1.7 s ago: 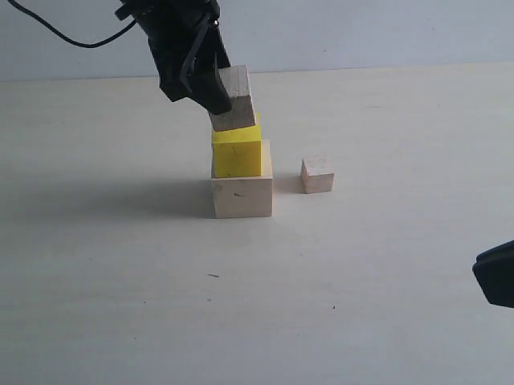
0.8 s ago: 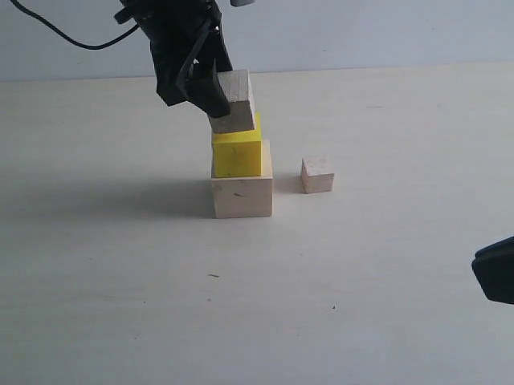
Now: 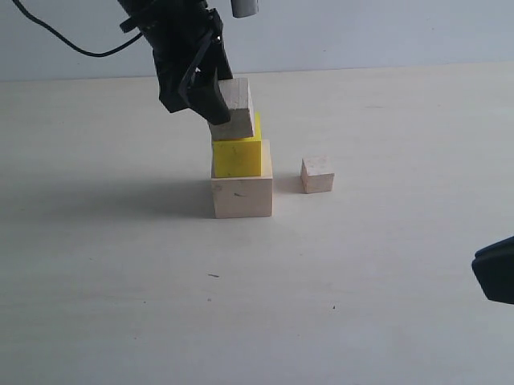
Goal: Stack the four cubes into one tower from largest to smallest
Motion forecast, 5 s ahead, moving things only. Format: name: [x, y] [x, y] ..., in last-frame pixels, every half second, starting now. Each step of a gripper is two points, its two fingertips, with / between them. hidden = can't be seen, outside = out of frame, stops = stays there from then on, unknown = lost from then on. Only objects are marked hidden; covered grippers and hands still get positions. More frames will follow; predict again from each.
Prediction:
robot's left gripper: [228, 88]/[224, 124] [227, 88]/[223, 124] [234, 84]/[230, 121] [231, 87]/[227, 123] [231, 86]/[226, 123] [232, 80]/[228, 120] [230, 80]/[227, 120] [230, 67]/[229, 108] outside/[226, 14] outside outside
robot's right gripper: [470, 278]/[471, 278] [470, 278]/[471, 278] [472, 282]/[472, 282] [472, 283]/[472, 282] [472, 283]/[472, 282] [472, 283]/[472, 282] [473, 285]/[473, 284] [474, 287]/[474, 286] [472, 281]/[472, 281] [450, 217]/[451, 217] [440, 96]/[441, 96]

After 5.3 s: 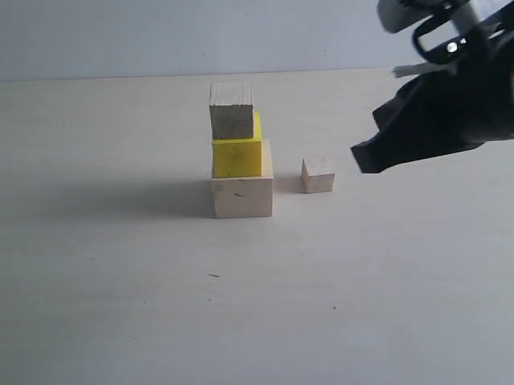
small wooden cube: [317, 175] [317, 175] [317, 175] [317, 175] [317, 175] [317, 175] [317, 175] [317, 175] [337, 188] [358, 202] [379, 216]
robot's right gripper: [375, 121]/[375, 121] [384, 143]/[385, 143] [341, 149]/[347, 149] [309, 150]/[346, 147] [302, 158]/[337, 155] [301, 159]/[337, 156] [299, 155]/[334, 151] [299, 171]/[333, 168] [332, 184]/[362, 176] [357, 182]/[391, 175] [358, 210]/[391, 204]

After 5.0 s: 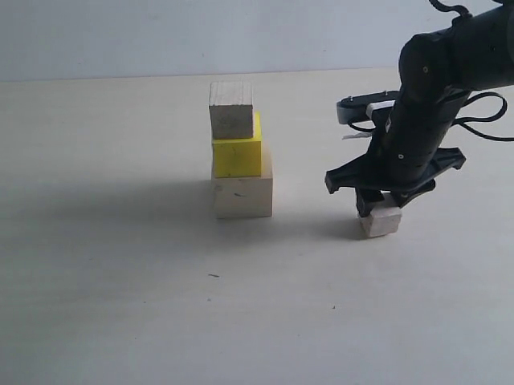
small wooden cube: [380, 217] [378, 217] [378, 217] [378, 217] [377, 217] [387, 178] [390, 93] [357, 34] [328, 8] [280, 26] [246, 47]
robot's right gripper: [358, 212]/[391, 206] [352, 215]/[393, 208] [351, 212]/[392, 205] [349, 217]/[390, 209] [349, 224]/[388, 216] [354, 219]/[384, 211] [425, 72]/[458, 60] [342, 27]/[366, 12] outside [250, 30]/[260, 9] [234, 47]/[244, 28]

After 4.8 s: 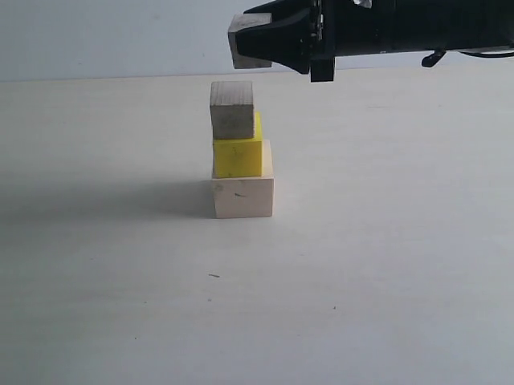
small wooden cube: [251, 41] [238, 55] [230, 66] [229, 67] [229, 73] stops
robot's right gripper: [235, 44]/[245, 23] [216, 57]/[226, 38] [212, 53]/[221, 33] [213, 70]/[221, 49] [214, 77]/[222, 57] [213, 76]/[221, 57] [213, 77]/[222, 57] [213, 77]/[221, 58] [213, 78]/[221, 59] [212, 90]/[223, 61] [212, 90]/[223, 62]

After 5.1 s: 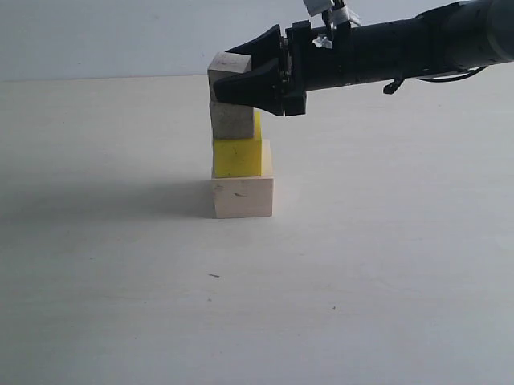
robot's right gripper: [212, 91]/[223, 62] [219, 89]/[229, 60] [221, 83]/[232, 54] [227, 86]/[239, 55] [231, 91]/[242, 60] [231, 91]/[242, 60] [232, 86]/[244, 54] [231, 82]/[243, 51] [230, 29]/outside outside outside

